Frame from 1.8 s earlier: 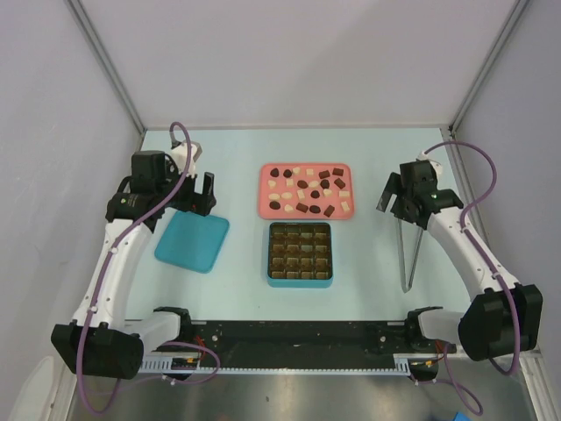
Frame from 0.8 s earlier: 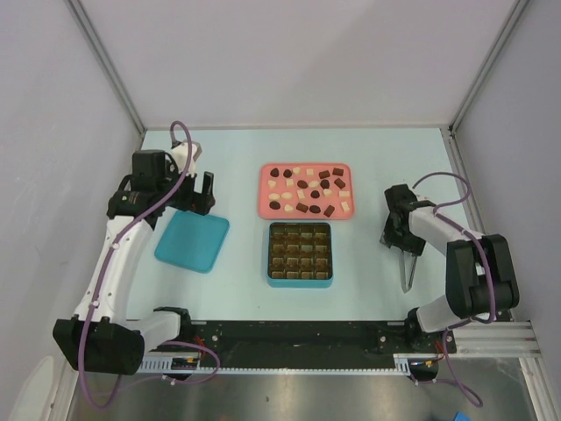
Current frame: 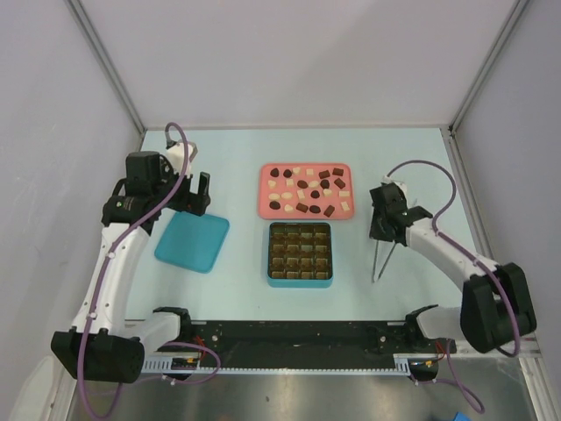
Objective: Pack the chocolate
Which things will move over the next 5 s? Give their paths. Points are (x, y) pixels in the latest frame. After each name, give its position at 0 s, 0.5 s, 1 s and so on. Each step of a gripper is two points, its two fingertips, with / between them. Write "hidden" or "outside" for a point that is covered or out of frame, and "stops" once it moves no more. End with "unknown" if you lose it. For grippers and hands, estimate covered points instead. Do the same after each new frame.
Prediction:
metal tongs: (388, 232) (332, 244) (302, 249) (297, 249) (296, 248) (296, 248) (296, 248) (296, 246) (301, 237) (298, 185) (292, 164)
robot's left gripper: (179, 190)/(209, 200) (178, 190)/(208, 200) (176, 190)/(206, 201) (186, 195)/(213, 210) (211, 205)/(226, 230) (245, 220)/(247, 251) (254, 221)/(249, 251) (256, 239)/(252, 253) (259, 243)/(259, 243) (263, 213)/(263, 213) (256, 205)/(256, 205)
robot's right gripper: (377, 234)/(377, 234) (304, 248)/(304, 248) (293, 252)/(293, 252) (287, 263)/(290, 255) (281, 241)/(298, 213) (313, 207)/(337, 189) (326, 206)/(352, 191) (330, 206)/(354, 193) (330, 206)/(355, 194) (344, 197)/(372, 182) (319, 210)/(334, 186)

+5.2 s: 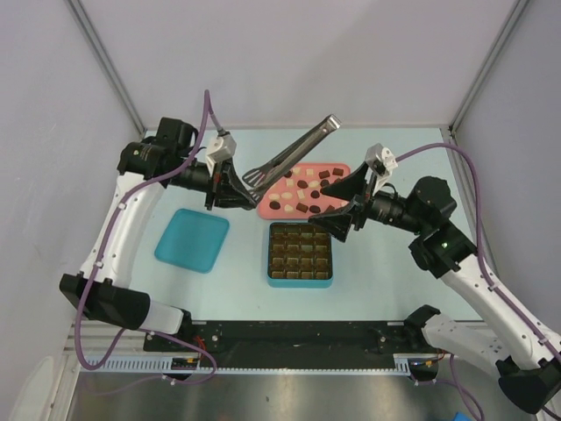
metal tongs: (290, 160) (294, 170) (298, 178) (299, 181) (300, 182) (300, 184) (299, 187) (299, 187) (312, 188) (319, 189) (304, 178)
robot's left gripper: (257, 205)/(257, 205) (260, 214)/(260, 214) (264, 222)/(264, 222) (264, 223)/(264, 223) (265, 223)/(265, 223) (263, 227)/(263, 227) (261, 230)/(261, 230) (261, 230)/(261, 230) (265, 208)/(262, 242) (248, 186)/(261, 216) (232, 172)/(252, 191)
robot's right gripper: (309, 216)/(320, 190) (294, 196)/(302, 169) (288, 192)/(293, 166) (283, 190)/(286, 173) (291, 184)/(293, 171) (296, 184)/(297, 170) (294, 192)/(294, 175) (287, 188)/(287, 180) (307, 181)/(309, 176) (313, 191)/(315, 186) (288, 174)/(291, 171)

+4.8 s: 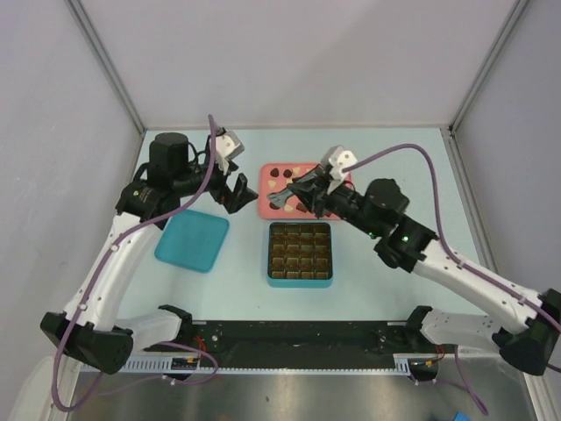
metal tongs: (301, 187) (309, 162) (318, 153) (324, 149) (325, 152) (328, 151) (331, 155) (336, 162) (320, 172) (300, 182) (284, 184)
pink tray of chocolates: (306, 190) (306, 190) (306, 190) (306, 190) (306, 190) (306, 192) (304, 198) (303, 213) (303, 219) stops
teal compartment box: (300, 254) (300, 254) (300, 254) (300, 254) (300, 254) (300, 254) (300, 257) (300, 273) (300, 278) stops
dark heart-shaped chocolate: (274, 173) (274, 173) (274, 173) (274, 173) (274, 173) (274, 174) (270, 182) (268, 196) (268, 200) stops
dark heart-shaped chocolate: (288, 174) (288, 174) (288, 174) (288, 174) (287, 174) (287, 174) (282, 181) (281, 195) (282, 200) stops
robot's left gripper: (239, 169)/(258, 194) (231, 175)/(246, 183) (253, 183)/(264, 187) (251, 200)/(260, 203) (252, 204)/(264, 208) (254, 210)/(263, 213) (257, 221)/(263, 224) (253, 236)/(258, 239) (247, 229)/(266, 245) (215, 181)/(237, 188) (201, 196)/(223, 201)
robot's right gripper: (289, 183)/(292, 179) (301, 154)/(305, 152) (309, 149)/(312, 147) (317, 145)/(321, 143) (319, 148)/(322, 147) (321, 148)/(325, 146) (325, 151)/(329, 150) (330, 159)/(334, 158) (315, 175)/(318, 173) (290, 184)/(293, 182) (275, 180)/(278, 177)

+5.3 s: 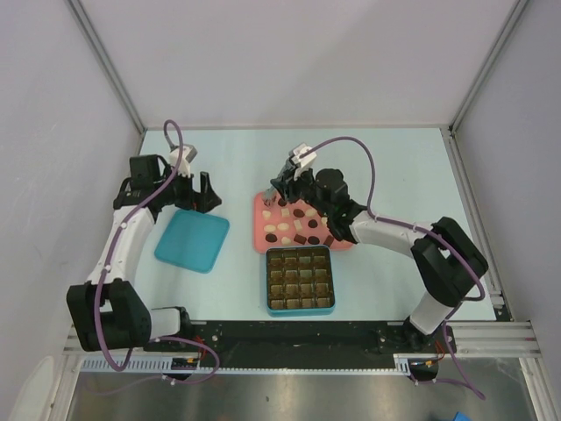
metal tongs: (279, 182) (276, 181) (268, 184) (251, 198) (251, 200) (254, 198) (262, 184) (269, 177) stops
robot's left gripper: (197, 194)/(220, 201) (194, 199)/(218, 206) (195, 183)/(218, 187) (231, 159)/(254, 170) (240, 165)/(263, 180) (238, 166)/(262, 181) (206, 151)/(233, 161) (192, 189)/(218, 194) stops
robot's right gripper: (272, 180)/(278, 175) (270, 180)/(278, 174) (259, 183)/(265, 178) (243, 199)/(249, 193) (242, 199)/(247, 192) (244, 198)/(248, 193) (251, 182)/(254, 179) (262, 177)/(269, 171) (262, 176)/(271, 169) (260, 175)/(268, 168) (256, 175)/(264, 168)

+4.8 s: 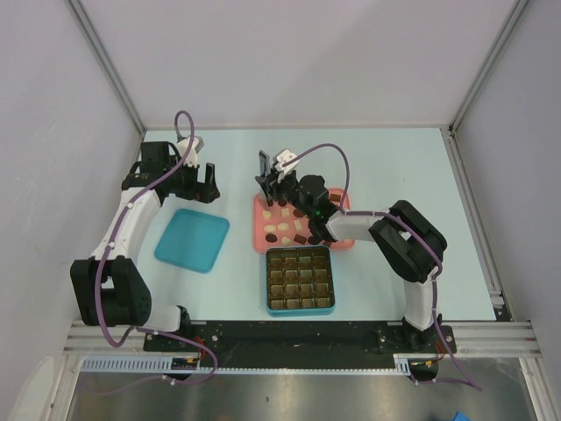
metal tongs: (266, 179) (266, 177) (266, 175) (265, 177) (266, 178) (268, 179) (269, 180) (270, 183) (271, 184) (275, 186) (280, 185)
robot's left gripper: (193, 188)/(219, 194) (194, 188)/(219, 194) (205, 158)/(231, 165) (229, 141)/(255, 148) (240, 151)/(265, 160) (240, 156)/(265, 164) (243, 160)/(267, 169) (248, 166)/(272, 177) (247, 165)/(270, 177) (202, 144)/(229, 151) (199, 192)/(225, 199)
robot's right gripper: (257, 176)/(266, 169) (256, 174)/(265, 167) (256, 173)/(265, 165) (256, 175)/(265, 167) (257, 175)/(265, 168) (257, 176)/(264, 169) (258, 178)/(266, 171) (260, 182)/(268, 175) (260, 182)/(266, 177) (261, 183)/(267, 178) (267, 182)/(273, 177)

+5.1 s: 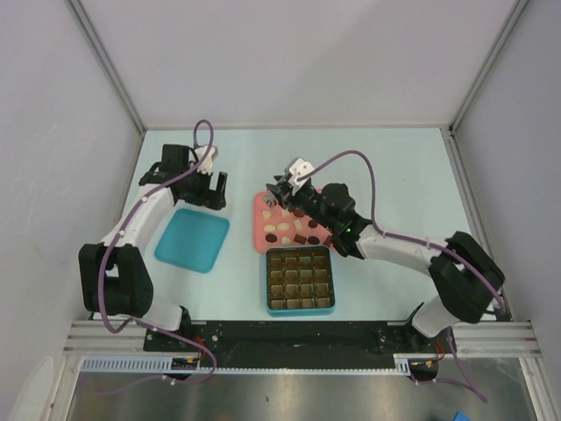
metal tongs: (281, 185) (290, 220) (287, 233) (286, 237) (286, 221) (284, 189) (284, 180) (285, 185) (286, 187) (286, 187) (286, 171)
dark heart-shaped chocolate: (270, 201) (272, 238) (272, 251) (274, 258) stops
dark heart-shaped chocolate: hidden (282, 202) (282, 202) (282, 202) (282, 202) (282, 202) (282, 202) (282, 202) (282, 202) (281, 202) (276, 186)
robot's left gripper: (199, 197)/(225, 204) (194, 205)/(220, 214) (191, 206)/(218, 215) stops
robot's right gripper: (268, 184)/(273, 178) (273, 225)/(279, 218) (270, 235)/(275, 228) (267, 235)/(275, 225) (268, 224)/(275, 215) (273, 175)/(280, 170) (274, 174)/(284, 167) (274, 179)/(284, 171) (275, 180)/(284, 174) (274, 180)/(281, 175) (274, 166)/(280, 162)

